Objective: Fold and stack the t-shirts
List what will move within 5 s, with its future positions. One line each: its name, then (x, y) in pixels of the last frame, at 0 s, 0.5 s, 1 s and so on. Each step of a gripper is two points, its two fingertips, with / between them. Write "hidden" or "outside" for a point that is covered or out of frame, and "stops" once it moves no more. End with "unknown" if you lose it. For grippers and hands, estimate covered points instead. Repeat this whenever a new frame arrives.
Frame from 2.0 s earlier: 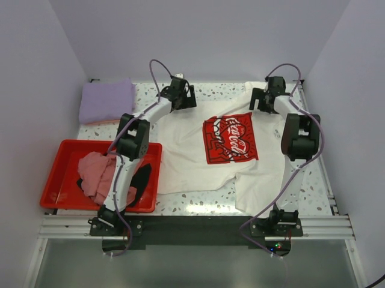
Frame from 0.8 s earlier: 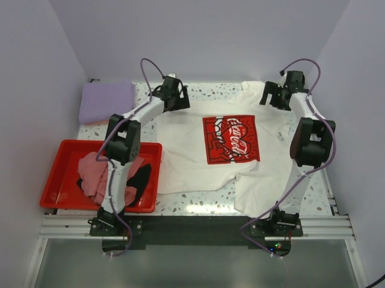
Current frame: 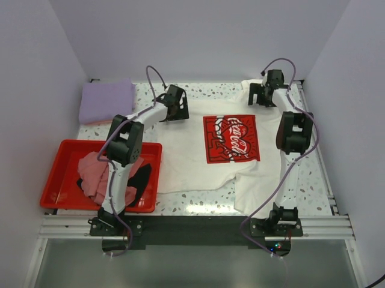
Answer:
robot's left gripper: (167, 120)/(184, 118) (168, 113)/(186, 111) (169, 107)/(187, 106) (168, 124)/(189, 122) (166, 152)/(187, 151) (167, 157)/(187, 155) (168, 162)/(188, 161) (170, 175)/(191, 174) (168, 190)/(187, 186) (170, 191)/(187, 183) (174, 186)/(181, 183)
robot's right gripper: (249, 104)/(266, 106) (252, 99)/(269, 101) (253, 96)/(270, 98) (236, 113)/(256, 114) (235, 156)/(255, 159) (251, 157)/(270, 163) (260, 155)/(278, 164) (262, 154)/(280, 163) (262, 139)/(279, 149) (260, 141)/(277, 150) (259, 142)/(276, 151)

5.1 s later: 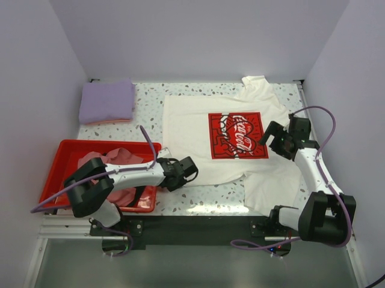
white t-shirt with red print: (235, 145) (235, 145) (233, 143) (233, 143) (233, 143) (233, 143) (233, 143) (233, 140) (232, 135) (232, 129) (232, 125)
robot's left gripper: (175, 185)/(180, 183) (175, 178)/(175, 178) (169, 174)/(169, 174) (171, 173)/(171, 173) (173, 173)/(173, 173) (174, 173)/(174, 173) (174, 173)/(174, 173) (175, 169)/(175, 169) (177, 156)/(177, 156) (175, 146)/(176, 146) (177, 137)/(177, 137)
robot's right gripper: (259, 142)/(276, 151) (257, 142)/(275, 151) (248, 151)/(267, 156) (250, 178)/(270, 186) (247, 200)/(265, 204) (249, 205)/(261, 208) (254, 205)/(254, 205) (255, 178)/(255, 178) (258, 158)/(258, 158) (259, 142)/(259, 142) (261, 133)/(261, 133)

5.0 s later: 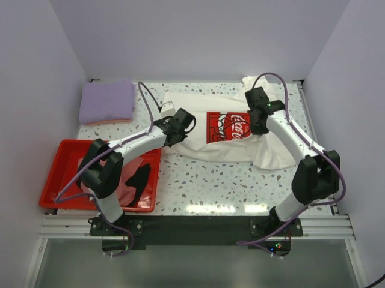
robot's left gripper: (177, 137)/(177, 137) (171, 134)/(173, 133) (162, 130)/(181, 125) (170, 143)/(189, 139) (167, 146)/(186, 142) stops
robot's right gripper: (261, 133)/(261, 133) (258, 126)/(258, 126) (243, 119)/(263, 113) (226, 148)/(245, 145) (232, 148)/(251, 146) (260, 121)/(280, 121) (237, 147)/(254, 144) (248, 152)/(255, 150) (255, 148)/(257, 148) (273, 139)/(275, 139) (273, 124)/(285, 125)

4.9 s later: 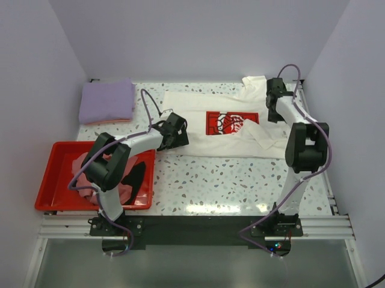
white t-shirt with red print: (230, 123) (230, 123) (230, 123) (230, 123) (230, 123) (230, 123) (230, 123) (230, 123) (230, 123) (230, 123) (230, 131)
robot's left gripper: (164, 146)/(183, 142) (164, 146)/(183, 142) (164, 146)/(183, 142) (164, 146)/(183, 142) (164, 146)/(183, 142) (164, 146)/(183, 142) (164, 146)/(183, 142) (164, 146)/(182, 142) (166, 143)/(185, 139) (176, 143)/(195, 140) (176, 155)/(195, 151)
robot's right gripper: (277, 122)/(287, 122) (257, 144)/(271, 148) (258, 148)/(267, 150) (264, 145)/(266, 145) (267, 133)/(267, 133) (270, 117)/(270, 117) (273, 113)/(274, 113) (267, 107)/(285, 112) (252, 125)/(272, 130) (242, 139)/(260, 143) (245, 151)/(264, 156)

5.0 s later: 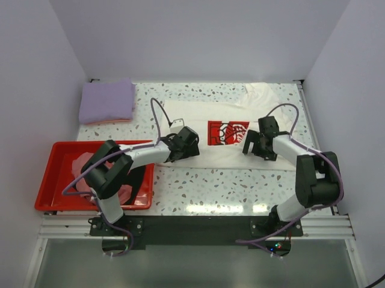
white t-shirt with red print: (230, 132) (229, 144) (227, 152) (226, 153) (228, 154) (233, 156) (237, 159) stops
robot's left gripper: (176, 156)/(195, 152) (176, 174)/(196, 170) (173, 183)/(193, 179) (174, 176)/(195, 172) (174, 156)/(195, 152) (168, 153)/(189, 149) (162, 148)/(182, 142) (160, 129)/(177, 122) (165, 123)/(176, 118) (165, 126)/(174, 123) (169, 128)/(174, 126)
robot's right gripper: (245, 153)/(264, 158) (250, 167)/(270, 173) (255, 176)/(274, 186) (254, 157)/(273, 167) (243, 150)/(261, 159) (253, 154)/(270, 164) (260, 163)/(278, 174) (261, 139)/(279, 148) (257, 142)/(274, 149) stops

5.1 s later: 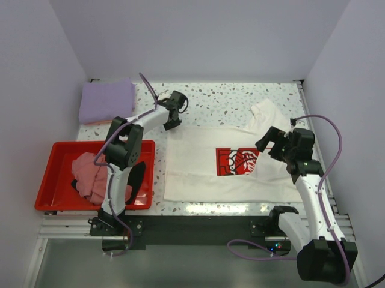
white t-shirt with red print: (238, 160) (238, 160) (238, 160) (239, 161) (239, 161) (239, 162) (239, 163) (239, 167) (239, 171) (239, 174) (238, 176)
robot's left gripper: (170, 128)/(174, 126) (173, 128)/(173, 128) (173, 130)/(173, 130) (172, 133)/(172, 133) (172, 133)/(173, 133) (172, 133)/(172, 133) (174, 132)/(174, 132) (173, 136)/(173, 136) (170, 142)/(170, 142) (169, 149)/(169, 149) (169, 155)/(169, 155)
robot's right gripper: (257, 143)/(274, 151) (255, 142)/(272, 151) (256, 106)/(273, 114) (257, 92)/(273, 95) (261, 100)/(271, 101) (270, 104)/(270, 104) (274, 104)/(274, 104) (284, 113)/(285, 113) (300, 133)/(300, 133) (305, 149)/(305, 149) (305, 157)/(305, 157)

